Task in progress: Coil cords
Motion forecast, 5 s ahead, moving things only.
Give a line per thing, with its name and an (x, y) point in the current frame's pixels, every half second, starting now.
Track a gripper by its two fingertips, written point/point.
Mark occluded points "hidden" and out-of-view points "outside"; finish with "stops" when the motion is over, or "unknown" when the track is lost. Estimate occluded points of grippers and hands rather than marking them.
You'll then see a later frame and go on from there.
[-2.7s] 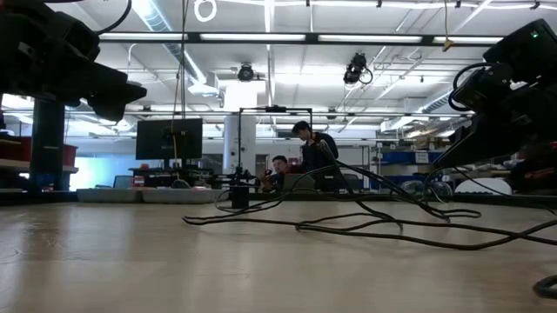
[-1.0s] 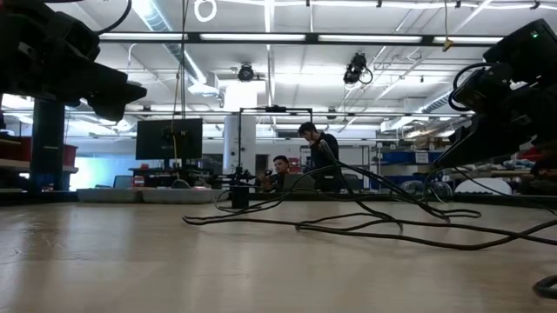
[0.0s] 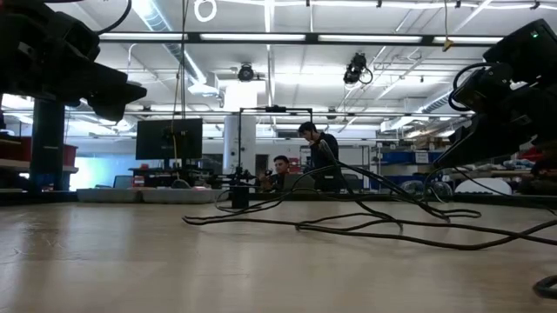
robot's left gripper: (144, 93)/(126, 79) (144, 93)/(126, 79) (144, 93)/(126, 79) (144, 93)/(126, 79) (144, 93)/(126, 79) (149, 62)/(131, 45) (148, 22)/(134, 1) (160, 52)/(155, 33) (182, 101)/(186, 88) (190, 156)/(200, 143) (206, 183)/(219, 169)

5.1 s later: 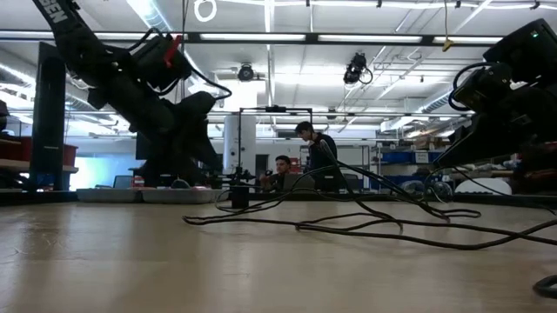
black spool with white labels: (239, 197) (247, 191) (255, 186) (262, 141) (238, 102) (216, 102) (206, 107) (205, 108) (221, 109) (251, 110) (283, 109)
thin black cord: (374, 199) (374, 199) (374, 199) (372, 197) (367, 195) (363, 195) (361, 195) (361, 195) (363, 195) (367, 197) (371, 197)
robot's left gripper: (210, 184)/(222, 170) (230, 192)/(244, 178) (255, 183)/(256, 182) (268, 130)/(268, 130) (241, 81)/(241, 81) (207, 86)/(207, 86) (206, 92)/(206, 92) (206, 91)/(206, 91) (207, 91)/(207, 90) (258, 99)/(258, 99) (284, 93)/(284, 93)
robot's right gripper: (439, 162)/(435, 164) (438, 160)/(433, 162) (436, 157)/(431, 159) (434, 154)/(430, 156) (433, 152)/(428, 154) (431, 149)/(427, 151) (430, 148)/(426, 150) (430, 148)/(425, 149) (409, 105)/(407, 109) (373, 116)/(372, 120) (307, 118)/(308, 123)

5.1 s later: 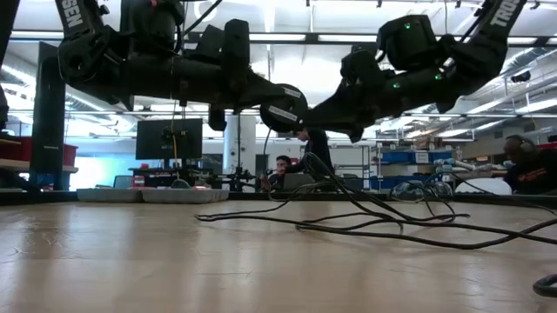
black spool with white labels: (284, 108) (284, 108) (285, 109) (294, 104) (302, 88) (305, 78) (303, 82) (299, 89) (297, 98) (299, 102) (275, 114)
thin black cord: (371, 197) (371, 197) (371, 197) (372, 195) (375, 186) (376, 179) (376, 180) (376, 182) (376, 184) (376, 184) (372, 194)
robot's left gripper: (284, 92)/(284, 92) (284, 92)/(284, 92) (282, 95)/(286, 87) (253, 98)/(256, 88) (262, 96)/(265, 85) (264, 91)/(267, 81) (264, 99)/(268, 91) (278, 108)/(282, 100) (284, 105)/(288, 96) (290, 105)/(290, 105) (264, 115)/(264, 115)
robot's right gripper: (302, 118)/(302, 122) (296, 103)/(296, 107) (297, 104)/(297, 104) (308, 111)/(308, 111) (318, 78)/(318, 78) (325, 74)/(325, 74) (313, 82)/(313, 82) (311, 85)/(311, 85) (309, 93)/(309, 93) (311, 95)/(311, 96) (312, 104)/(311, 107)

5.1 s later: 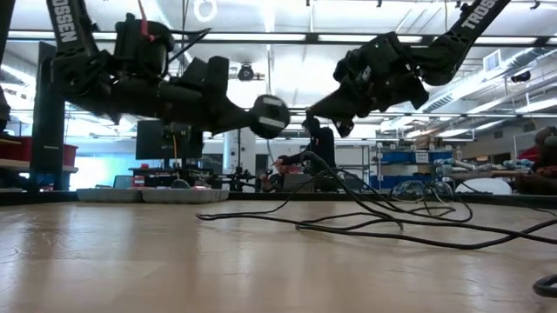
black spool with white labels: (269, 116) (246, 132) (247, 133) (251, 133) (254, 117) (255, 102) (254, 90) (255, 110) (255, 127) (256, 118) (254, 117)
thin black cord: (371, 197) (365, 199) (364, 201) (364, 201) (364, 200) (363, 198) (362, 196) (350, 188) (350, 181) (366, 182) (359, 190)
robot's left gripper: (257, 121)/(257, 121) (231, 137)/(231, 137) (237, 135)/(237, 135) (240, 135)/(240, 135) (242, 131)/(242, 131) (244, 101)/(244, 101) (244, 96)/(244, 95) (245, 111)/(245, 111) (243, 131)/(243, 131) (245, 121)/(245, 121) (242, 121)/(242, 121)
robot's right gripper: (311, 111)/(311, 114) (353, 185)/(353, 185) (303, 133)/(303, 133) (316, 148)/(316, 148) (271, 163)/(271, 163) (271, 164)/(274, 163) (268, 167)/(276, 168) (248, 139)/(248, 139) (253, 114)/(253, 114) (302, 137)/(302, 137) (297, 155)/(300, 157)

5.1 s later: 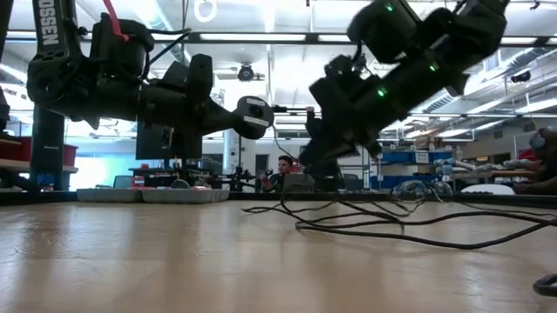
black spool with white labels: (253, 117) (252, 101) (249, 95) (248, 104) (248, 133) (250, 127) (246, 122) (245, 119) (244, 117) (244, 122) (243, 141)
thin black cord: (357, 192) (355, 186) (352, 186) (346, 190) (335, 192) (344, 192) (346, 198) (345, 200) (343, 200) (335, 197) (323, 194)
robot's left gripper: (241, 121)/(241, 121) (240, 105)/(240, 105) (240, 99)/(240, 99) (237, 107)/(237, 107) (235, 140)/(235, 140) (238, 131)/(238, 131) (233, 123)/(233, 123) (233, 120)/(233, 120) (233, 119)/(233, 119) (232, 121)/(232, 121) (232, 141)/(232, 141)
robot's right gripper: (302, 162)/(306, 163) (307, 153)/(311, 154) (307, 156)/(310, 157) (269, 157)/(269, 157) (227, 125)/(227, 125) (285, 130)/(285, 130) (277, 155)/(278, 155) (284, 165)/(286, 166) (272, 181)/(276, 183) (230, 169)/(230, 169) (210, 132)/(210, 132)

